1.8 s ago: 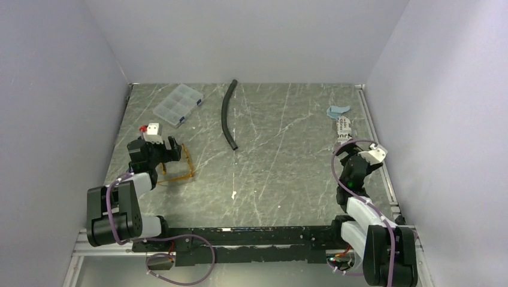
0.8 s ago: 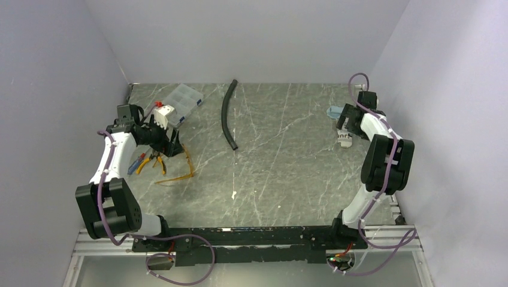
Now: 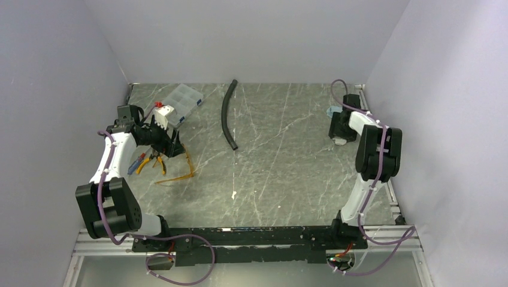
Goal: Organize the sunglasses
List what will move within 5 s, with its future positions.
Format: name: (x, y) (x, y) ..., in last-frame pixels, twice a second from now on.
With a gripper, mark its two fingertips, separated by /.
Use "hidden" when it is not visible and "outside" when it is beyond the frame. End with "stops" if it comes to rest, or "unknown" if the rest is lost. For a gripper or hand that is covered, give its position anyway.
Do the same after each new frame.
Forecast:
printed glasses case with tan lining: (341, 130) (275, 108) (253, 111) (240, 113) (237, 125) (236, 137) (238, 140) (245, 125) (238, 121) (233, 120) (234, 131)
robot's left gripper: (172, 141)/(185, 150) (192, 121)/(206, 131) (230, 114)/(241, 125) (235, 113)/(241, 118) (234, 120)/(236, 124) (233, 135)/(234, 141) (235, 138)/(235, 144) (224, 116)/(233, 137) (228, 106)/(241, 125) (233, 111)/(240, 120) (230, 117)/(237, 129)
robot's right gripper: (333, 138)/(346, 141) (274, 126)/(289, 123) (238, 133)/(251, 128) (234, 133)/(248, 128) (233, 140)/(252, 125) (238, 153)/(248, 131) (233, 157)/(234, 147) (237, 141)/(244, 135) (228, 135)/(238, 132) (224, 135)/(234, 132) (226, 145)/(246, 130)

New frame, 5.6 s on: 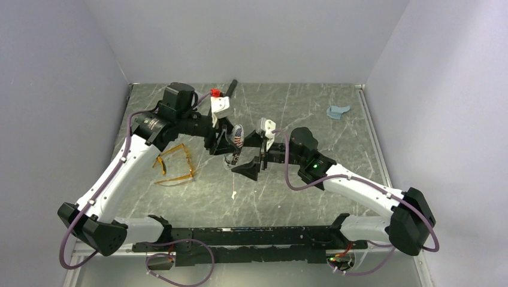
printed glasses case with tan lining: (234, 145) (234, 148) (233, 147) (234, 142) (235, 137) (236, 137) (244, 127) (245, 133) (243, 147) (241, 151) (234, 142)
robot's left gripper: (238, 135)/(240, 149) (239, 139)/(239, 154) (235, 138)/(236, 154) (230, 129)/(235, 143) (228, 123)/(236, 136) (229, 123)/(237, 136) (223, 126)/(231, 141) (215, 131)/(223, 149) (222, 134)/(222, 156) (229, 148)/(227, 160) (230, 155)/(230, 157)
robot's right gripper: (232, 168)/(237, 144) (231, 162)/(233, 147) (232, 162)/(234, 146) (231, 152)/(239, 141) (232, 146)/(243, 141) (233, 145)/(245, 143) (237, 141)/(250, 137) (245, 141)/(257, 131) (244, 159)/(251, 143) (240, 154)/(248, 137) (241, 152)/(249, 137)

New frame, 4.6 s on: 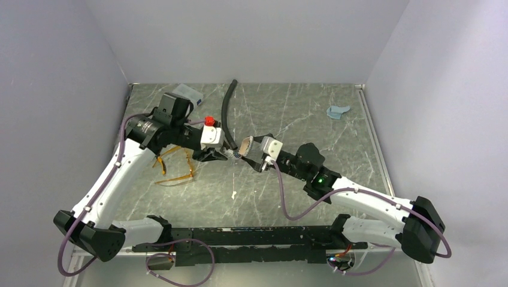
printed glasses case with tan lining: (241, 151) (233, 141) (213, 146) (199, 153) (217, 162) (221, 161) (233, 159) (254, 150) (259, 149) (258, 155) (259, 154)
robot's left gripper: (230, 149)/(228, 159) (229, 155)/(229, 156) (204, 160)/(203, 162) (189, 164)/(188, 165) (206, 167)/(205, 167) (209, 166)/(208, 166) (223, 160)/(204, 164) (218, 148)/(200, 163) (212, 143)/(219, 163) (241, 142)/(250, 158) (244, 150)/(247, 155)
robot's right gripper: (240, 154)/(248, 137) (241, 154)/(250, 135) (255, 148)/(272, 130) (239, 143)/(256, 133) (228, 150)/(241, 144) (227, 151)/(229, 151) (240, 153)/(242, 152) (264, 145)/(266, 145) (270, 149)/(271, 150) (268, 155)/(269, 157) (269, 156)/(270, 157)

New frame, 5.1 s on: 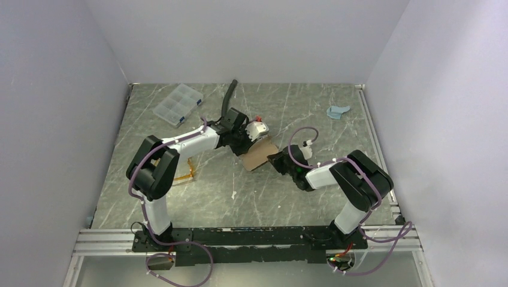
robot's left gripper: (245, 150)/(247, 152) (245, 150)/(245, 150) (250, 150)/(251, 156) (248, 151)/(250, 162) (248, 145)/(251, 159) (243, 151)/(246, 162) (236, 163)/(238, 171) (235, 161)/(238, 172) (214, 133)/(226, 151) (209, 137)/(221, 154) (210, 138)/(221, 155)
robot's right gripper: (269, 156)/(270, 158) (283, 139)/(292, 149) (297, 143)/(309, 151) (294, 145)/(308, 153) (281, 144)/(292, 147) (271, 146)/(276, 146) (270, 154)/(275, 154) (271, 146)/(278, 146) (326, 102)/(339, 106) (331, 111)/(345, 115) (337, 112)/(340, 112)

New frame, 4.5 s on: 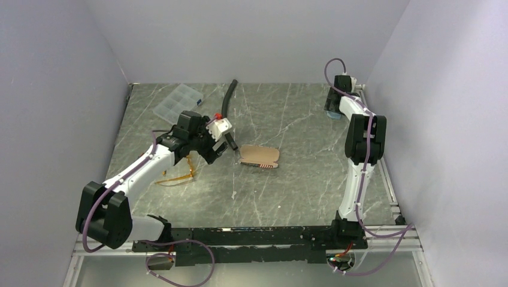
light blue cleaning cloth: (337, 112) (337, 115) (331, 117) (291, 135) (247, 182) (246, 194) (246, 206) (246, 209) stops
robot's left gripper: (209, 137)/(221, 154) (210, 138)/(221, 155) (209, 139)/(220, 156) (209, 136)/(219, 153) (205, 146)/(213, 166) (205, 173)/(207, 192) (211, 174)/(212, 193) (230, 184)/(227, 203) (243, 195)/(236, 214) stops
robot's right gripper: (332, 111)/(346, 115) (338, 112)/(339, 112) (332, 121)/(332, 121) (292, 122)/(292, 122) (247, 194)/(247, 194) (246, 205)/(249, 200) (250, 195)/(257, 188) (258, 211)/(265, 205) (261, 215)/(266, 210) (256, 218)/(260, 214) (256, 215)/(256, 215)

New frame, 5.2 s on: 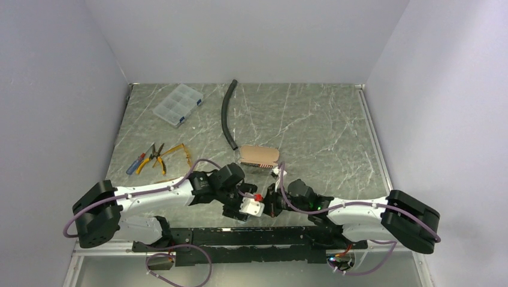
light blue cleaning cloth: (247, 212) (247, 212) (247, 212) (247, 212) (249, 211) (249, 208) (246, 193) (244, 175) (240, 176) (236, 185) (232, 193)
robot's left gripper: (249, 197)/(243, 214) (249, 198)/(245, 212) (254, 199)/(249, 215) (257, 197)/(254, 214) (253, 187)/(251, 202) (247, 196)/(246, 201) (243, 201)/(243, 201) (234, 169)/(234, 169) (222, 184)/(222, 184) (220, 204)/(220, 204) (218, 182)/(218, 182)
robot's right gripper: (254, 207)/(255, 207) (261, 208)/(261, 208) (261, 206)/(261, 206) (261, 206)/(261, 206) (261, 205)/(261, 205) (261, 205)/(261, 205) (263, 204)/(263, 204) (261, 174)/(261, 174) (256, 185)/(256, 185) (255, 207)/(255, 206) (251, 183)/(251, 182)

